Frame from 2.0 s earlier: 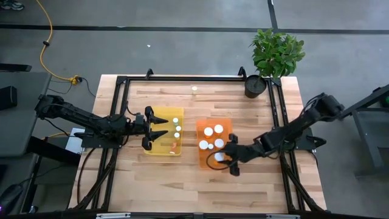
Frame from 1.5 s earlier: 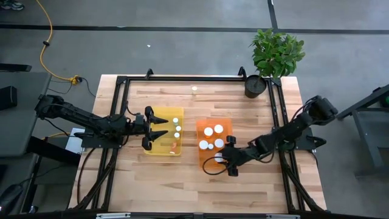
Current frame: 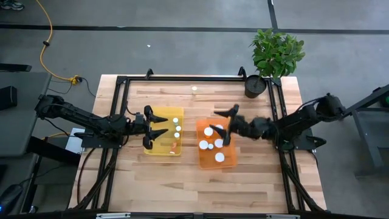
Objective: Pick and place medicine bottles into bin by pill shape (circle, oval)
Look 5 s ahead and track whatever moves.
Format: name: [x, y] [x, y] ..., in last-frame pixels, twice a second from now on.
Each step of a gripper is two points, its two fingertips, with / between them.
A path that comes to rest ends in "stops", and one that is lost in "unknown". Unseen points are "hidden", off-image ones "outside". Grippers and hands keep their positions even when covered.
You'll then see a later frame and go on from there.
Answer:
small yellow medicine bottle with white cap: [194, 91] [194, 91] [194, 91] hidden hidden hidden hidden hidden hidden hidden [219, 131]
robot's right gripper: [210, 126]/[213, 114] [204, 125]/[206, 112] [204, 125]/[206, 113] [197, 102]/[206, 95] [190, 90]/[199, 87] [190, 89]/[198, 86] [193, 90]/[199, 88] [195, 91]/[198, 89] [206, 92]/[208, 89] [215, 108]/[217, 105] [218, 131]/[219, 127]

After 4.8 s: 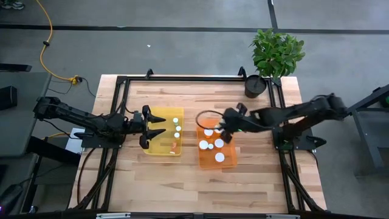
small yellow medicine bottle with white cap: [218, 127] [219, 136] [219, 136] [202, 134] [188, 135] [183, 139] [179, 142] stops
robot's right gripper: [220, 122]/[222, 118] [217, 138]/[218, 134] [217, 137]/[218, 133] [203, 136]/[203, 132] [177, 142]/[178, 138] [179, 145]/[180, 141] [179, 145]/[180, 141] [179, 147]/[180, 139] [201, 134]/[204, 127] [219, 126]/[220, 118] [220, 126]/[221, 118]

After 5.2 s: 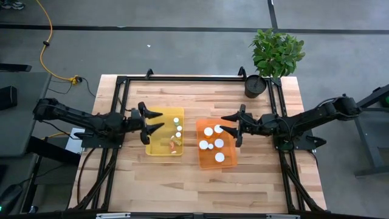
robot's left gripper: [164, 116]/[165, 124] [153, 108]/[153, 109] [153, 117]/[153, 117] [152, 120]/[152, 120] [153, 125]/[153, 125] stops
robot's right gripper: [219, 126]/[221, 118] [219, 126]/[221, 118] [219, 126]/[221, 118] [219, 127]/[221, 119] [219, 127]/[221, 119] [225, 120]/[226, 117] [243, 117]/[243, 117] [247, 123]/[247, 123] [246, 125]/[246, 125] [244, 128]/[244, 128] [244, 128]/[244, 128]

